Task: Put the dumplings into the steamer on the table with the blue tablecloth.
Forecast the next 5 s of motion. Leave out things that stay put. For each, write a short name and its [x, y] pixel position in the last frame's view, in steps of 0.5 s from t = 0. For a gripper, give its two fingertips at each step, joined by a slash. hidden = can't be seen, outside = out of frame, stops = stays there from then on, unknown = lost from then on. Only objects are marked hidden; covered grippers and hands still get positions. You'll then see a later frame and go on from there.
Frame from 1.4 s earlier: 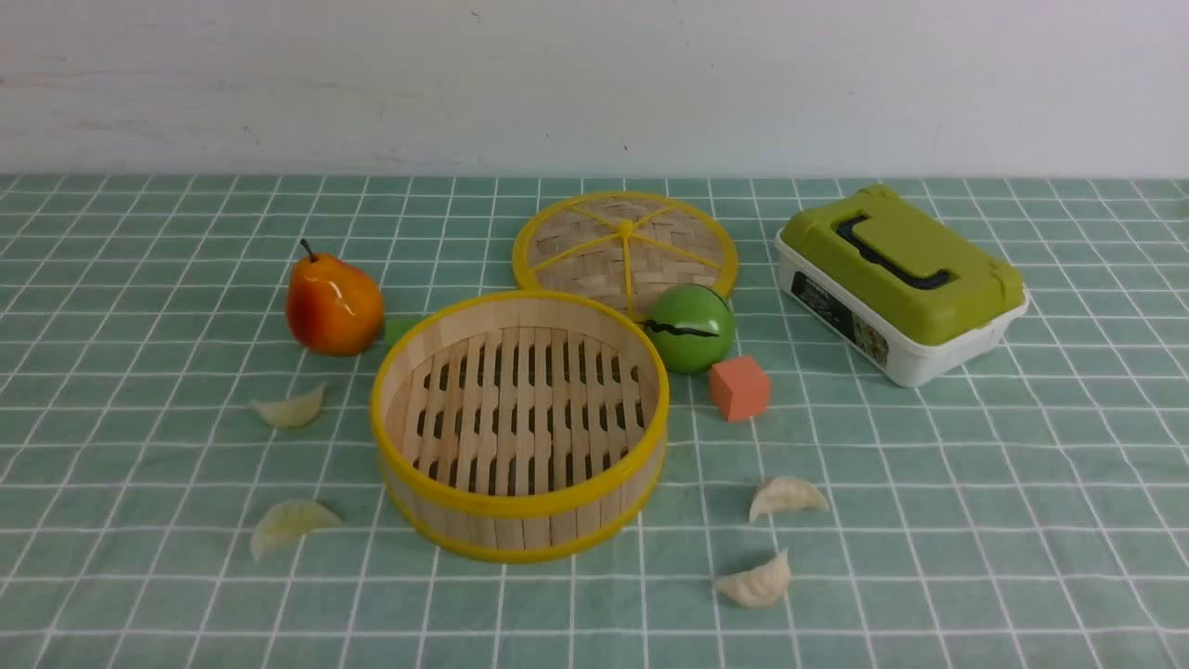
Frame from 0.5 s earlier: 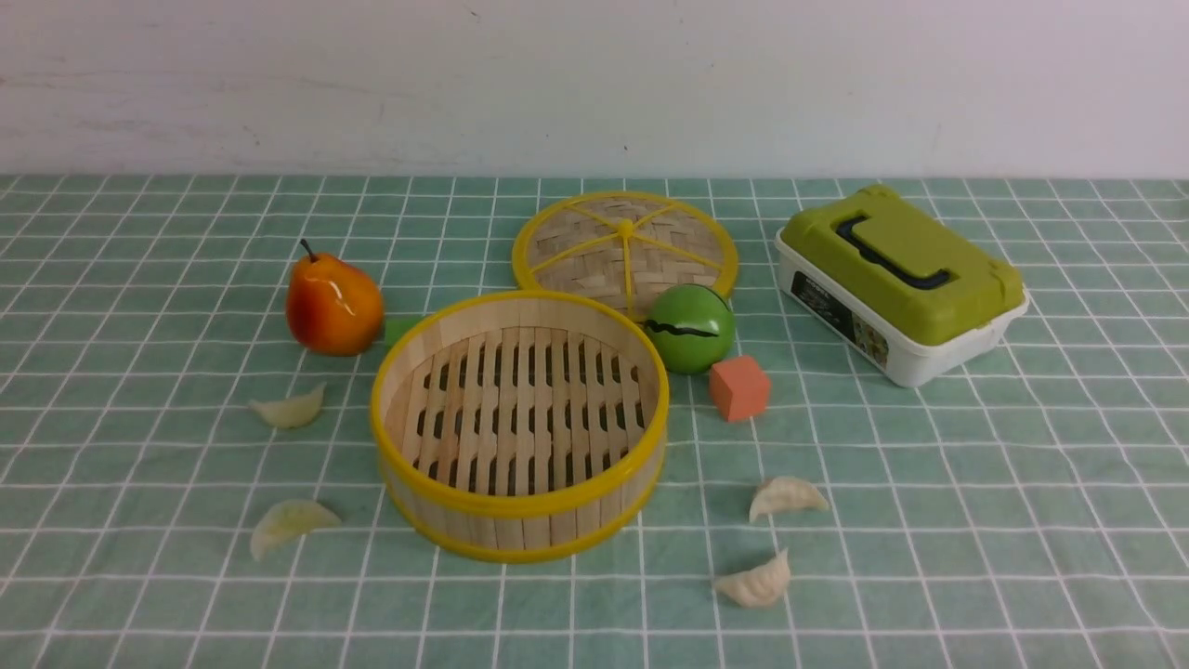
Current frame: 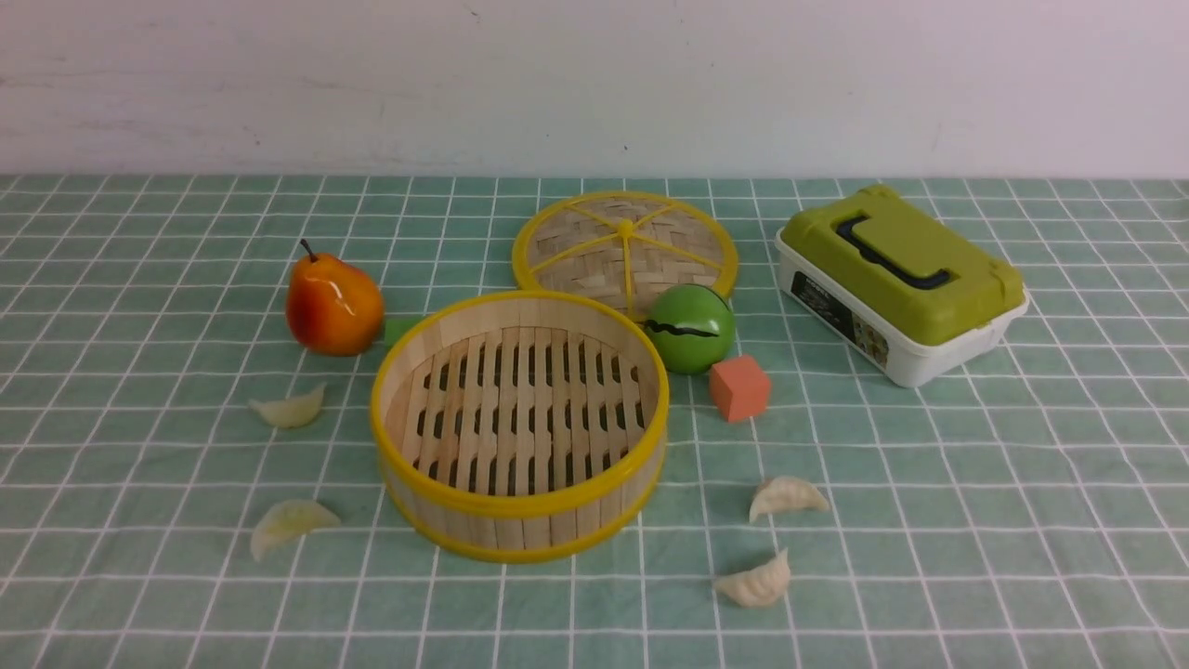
pale green dumpling: [290, 409] [290, 409] [290, 409] [290, 409] [288, 410] [286, 410] [282, 412] [282, 417] [279, 409] [274, 364] [271, 336]
robot's left gripper: outside outside outside outside [249, 425]/[249, 425] [250, 347]/[293, 360] [267, 399]/[301, 413] [285, 402]/[286, 402] [266, 401]/[306, 403] [265, 417]/[298, 420] [355, 287]/[390, 283]
robot's right gripper: outside outside outside outside [1181, 583]/[1184, 583] [1076, 597]/[1079, 596] stops

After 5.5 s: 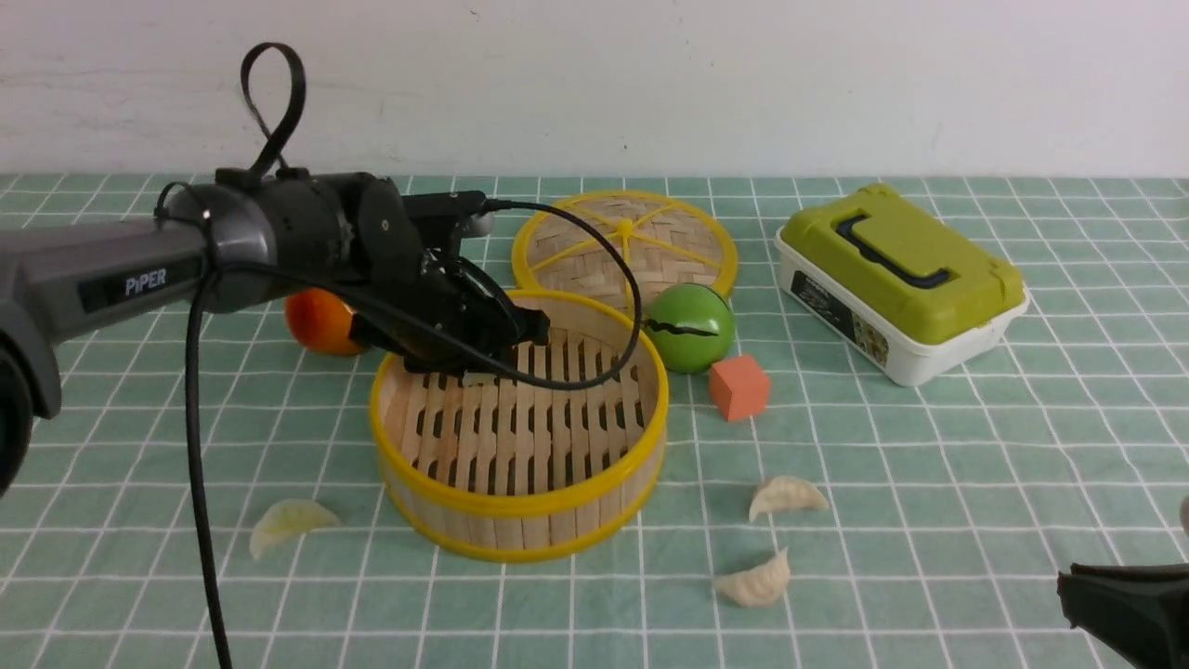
pale green dumpling: [292, 526] [292, 526] [292, 526] [350, 441] [408, 355] [530, 365] [571, 370] stops
white dumpling: [788, 496] [788, 496] [788, 496] [788, 496] [788, 496] [788, 496] [788, 496] [788, 496] [788, 496] [781, 497] [742, 461]
robot's left gripper: [480, 367]/[511, 367] [415, 324]/[486, 330] [264, 458]/[325, 486] [277, 531]/[309, 544] [312, 418]/[344, 421] [552, 362]/[580, 360] [540, 357]/[598, 355] [393, 81]/[393, 81] [85, 611]/[85, 611] outside [92, 651]/[92, 651]
robot's right gripper: [1068, 595]/[1077, 590] [1065, 597]/[1074, 592] [1058, 604]/[1067, 600] [1057, 605]/[1068, 599] [1057, 600]/[1070, 594] [1058, 591]/[1073, 584] [1048, 641]/[1064, 632] [951, 632]/[1003, 618] [780, 495]/[820, 462] [771, 512]/[783, 480] [782, 480]/[795, 464]

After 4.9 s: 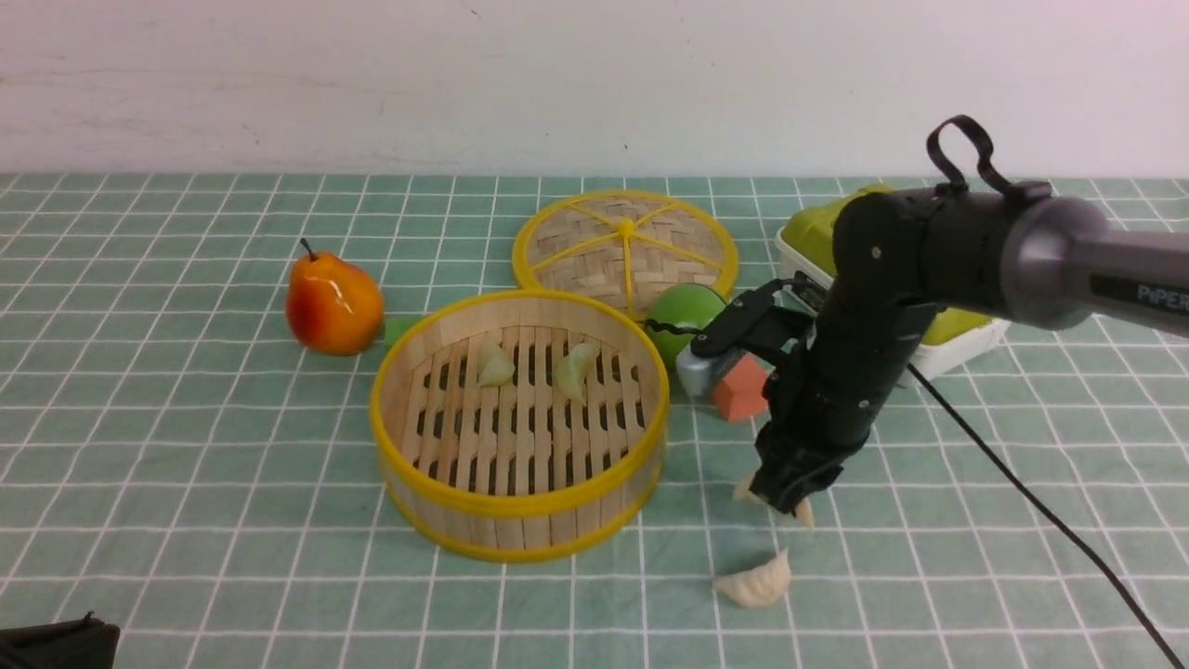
white dumpling: [775, 496] [611, 320] [507, 442] [500, 444] [494, 445] stops
white dumpling: [754, 582] [754, 582] [754, 582] [754, 582] [754, 582] [754, 582] [710, 501] [666, 420] [606, 403] [565, 431] [557, 427]
robot's left gripper: [91, 652]/[92, 652] [96, 635]/[96, 635] [108, 642]/[108, 642] [111, 644]/[111, 644] [119, 630]/[122, 631] [125, 644]/[129, 646] [128, 638]/[133, 640] [127, 635]/[135, 638] [128, 622]/[138, 626] stops
robot's right gripper: [774, 504]/[786, 488] [615, 324]/[637, 319] [496, 437]/[519, 435] [524, 337]/[580, 338] [777, 554]/[828, 526] [738, 538]/[799, 546] [729, 593]/[752, 589] [736, 535]/[756, 526] [553, 379]/[572, 372] [530, 411]/[570, 393] [910, 54]/[910, 54]

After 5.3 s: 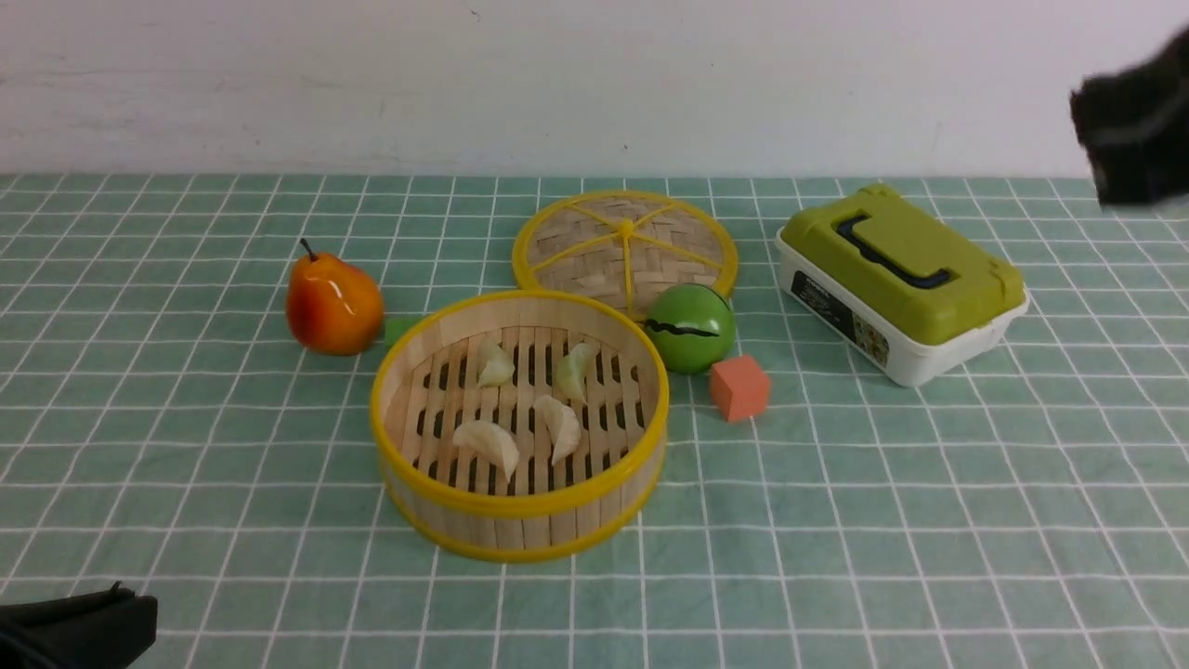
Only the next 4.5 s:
robot's left gripper: [126, 621]/[140, 627] [124, 620]/[142, 627] [122, 620]/[144, 628] [121, 619]/[145, 629] [121, 619]/[145, 629] [120, 625]/[148, 636] outside outside stops
robot's right gripper: [1098, 93]/[1098, 93] [1134, 566]/[1135, 565] outside outside outside stops

